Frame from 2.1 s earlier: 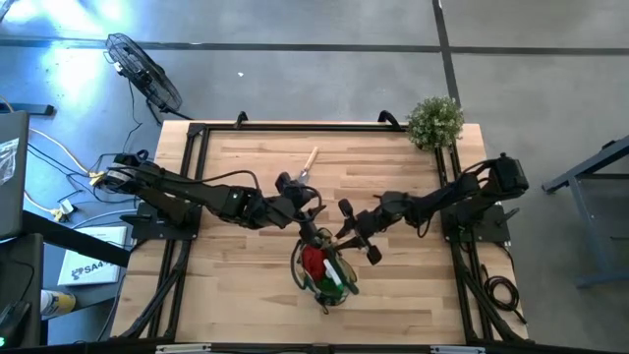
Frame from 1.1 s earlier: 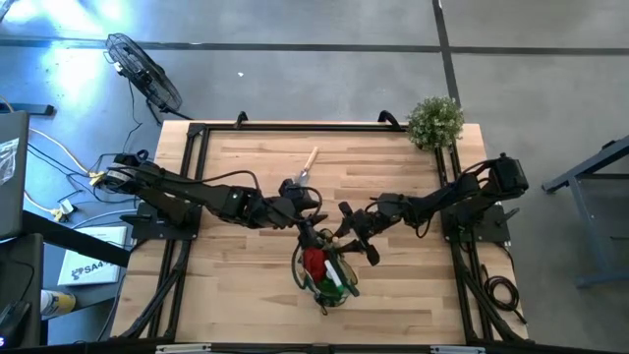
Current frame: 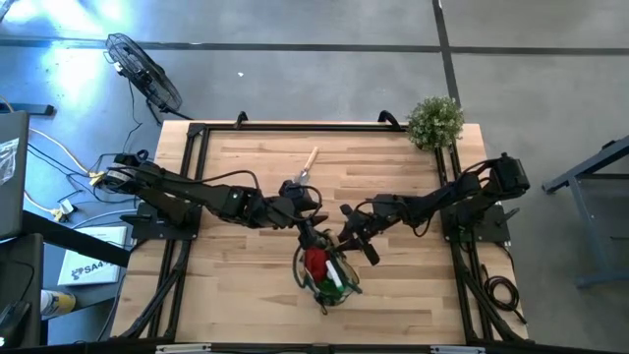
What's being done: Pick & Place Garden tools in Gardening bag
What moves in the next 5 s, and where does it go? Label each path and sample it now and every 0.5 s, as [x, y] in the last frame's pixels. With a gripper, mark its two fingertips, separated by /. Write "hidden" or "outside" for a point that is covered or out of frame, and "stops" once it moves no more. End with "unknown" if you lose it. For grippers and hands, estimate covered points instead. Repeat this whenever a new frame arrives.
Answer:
robot's left gripper: [323, 206]/[328, 217] [323, 208]/[328, 218] [324, 210]/[328, 220] [324, 210]/[328, 220] [322, 201]/[328, 211] [299, 174]/[307, 181] [293, 146]/[301, 147] [309, 163]/[317, 165] [302, 157]/[311, 161] [302, 162]/[311, 166] [302, 168]/[310, 171]
robot's right gripper: [333, 250]/[332, 247] [337, 249]/[336, 246] [339, 253]/[335, 242] [339, 247]/[332, 230] [341, 249]/[332, 230] [365, 247]/[352, 228] [375, 262]/[361, 243] stops

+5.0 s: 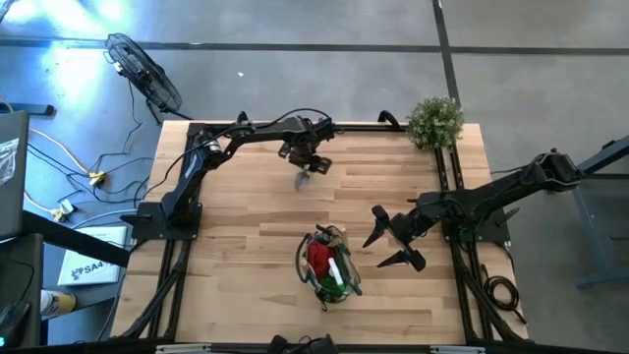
wooden-handled metal trowel: [307, 170] [306, 169] [303, 157] [309, 135] [340, 202] [343, 205] [346, 206] [349, 207] stops
robot's left gripper: [302, 168]/[310, 171] [299, 168]/[302, 170] [301, 154]/[303, 157] [309, 139]/[312, 142] [340, 197]/[342, 201] [343, 202]/[344, 206] [344, 202]/[345, 206] [347, 206]/[349, 210] stops
robot's right gripper: [375, 266]/[362, 248] [376, 266]/[363, 248] [378, 267]/[363, 249] [390, 271]/[372, 252] [373, 239]/[365, 215] [361, 203]/[362, 182] [354, 213]/[351, 192] [344, 215]/[341, 195] [341, 210]/[340, 206] stops

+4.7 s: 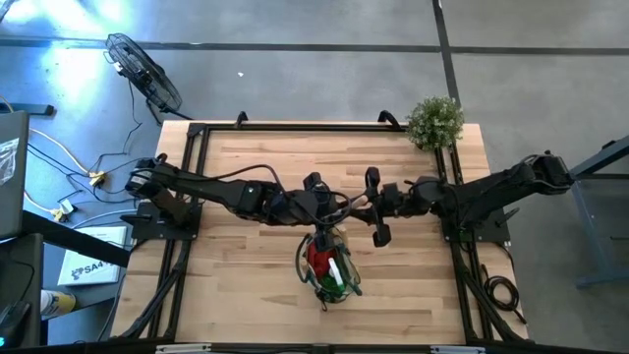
wooden-handled metal trowel: [351, 206] [352, 206] [381, 206] [401, 220] [398, 239] [395, 259] [398, 264] [402, 266] [406, 268] [403, 267] [399, 266]
robot's left gripper: [347, 207]/[349, 214] [346, 199]/[349, 210] [339, 191]/[343, 201] [326, 204]/[330, 214] [325, 227]/[327, 237] [332, 242]/[334, 253] [373, 250]/[375, 262] [370, 267]/[371, 279] [381, 260]/[380, 272] [386, 261]/[383, 272] [388, 272]/[384, 283]
robot's right gripper: [340, 210]/[340, 206] [341, 210]/[341, 206] [368, 211]/[367, 207] [389, 238]/[388, 234] [384, 276]/[381, 273] [381, 278]/[378, 274] [368, 255]/[367, 251] [408, 276]/[405, 273] [408, 276]/[404, 273] [402, 275]/[399, 272] [395, 273]/[392, 270]

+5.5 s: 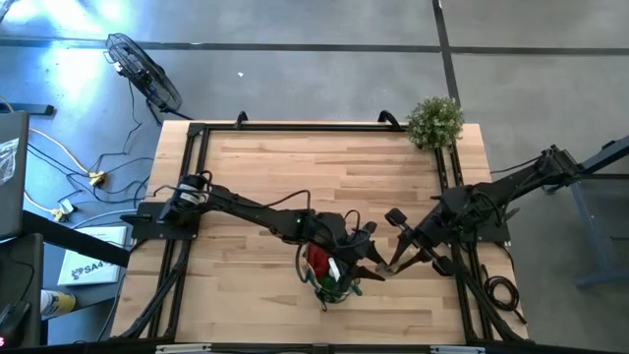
wooden-handled metal trowel: [395, 265] [395, 265] [395, 265] [394, 265] [395, 265] [395, 253] [378, 243] [383, 227] [385, 222] stops
robot's left gripper: [389, 272]/[385, 283] [392, 273]/[387, 283] [392, 274]/[389, 281] [392, 273]/[392, 273] [390, 276]/[390, 276] [381, 269]/[381, 269] [363, 266]/[363, 266] [370, 253]/[370, 253] [374, 247]/[374, 247] stops
robot's right gripper: [393, 270]/[390, 267] [393, 271]/[389, 267] [392, 270]/[389, 267] [392, 270]/[389, 267] [397, 271]/[382, 253] [407, 258]/[396, 240] [411, 258]/[402, 241] [399, 237]/[401, 225] [385, 234]/[388, 225] [381, 235]/[383, 229] [376, 227]/[377, 222]

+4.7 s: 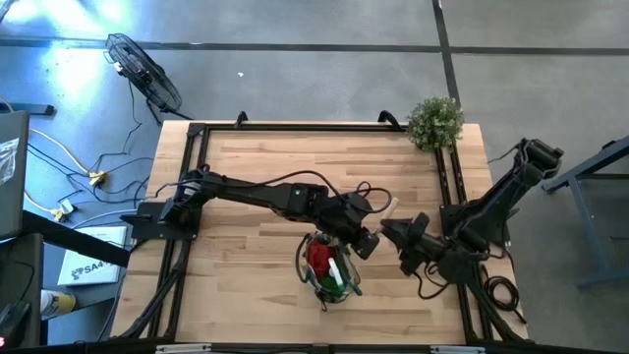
wooden-handled metal trowel: [385, 219] [384, 222] [383, 221] [383, 220] [392, 242] [402, 256] [399, 264] [400, 266] [405, 269] [410, 273] [412, 273]
robot's left gripper: [374, 247]/[374, 247] [373, 248]/[373, 248] [374, 247]/[376, 248] [375, 244]/[380, 249] [376, 248]/[381, 254] [367, 249]/[371, 257] [359, 246]/[362, 254] [350, 258]/[354, 268] [379, 255]/[381, 268] [380, 251]/[382, 264] [392, 267]/[392, 281]
robot's right gripper: [378, 228]/[380, 221] [376, 226]/[377, 223] [376, 223]/[376, 221] [376, 223]/[377, 221] [389, 243]/[390, 239] [408, 258]/[407, 254] [403, 265]/[402, 261] [405, 268]/[405, 264] [410, 269]/[410, 264] [417, 273]/[416, 269] [417, 273]/[416, 269]

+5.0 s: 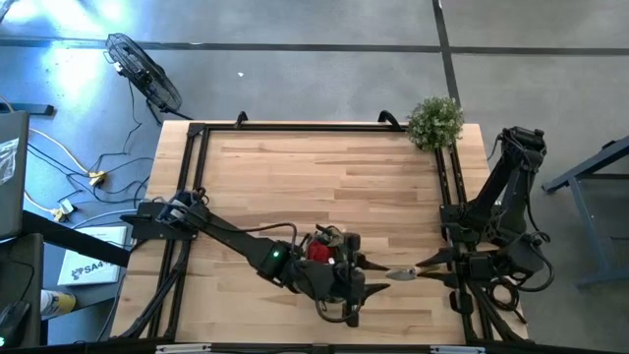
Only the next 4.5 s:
robot's left gripper: [392, 267]/[391, 281] [394, 263]/[395, 278] [403, 261]/[402, 275] [404, 269]/[404, 269] [404, 270]/[404, 270] [402, 271]/[402, 271] [399, 275]/[399, 275] [396, 275]/[396, 275] [396, 273]/[395, 276] [399, 268]/[398, 277]
robot's right gripper: [416, 273]/[416, 269] [417, 274]/[416, 269] [416, 274]/[415, 269] [415, 272]/[415, 267] [404, 275]/[401, 253] [403, 282]/[399, 264] [400, 283]/[396, 271] [399, 282]/[397, 275] [398, 279]/[396, 275] [403, 286]/[401, 281]

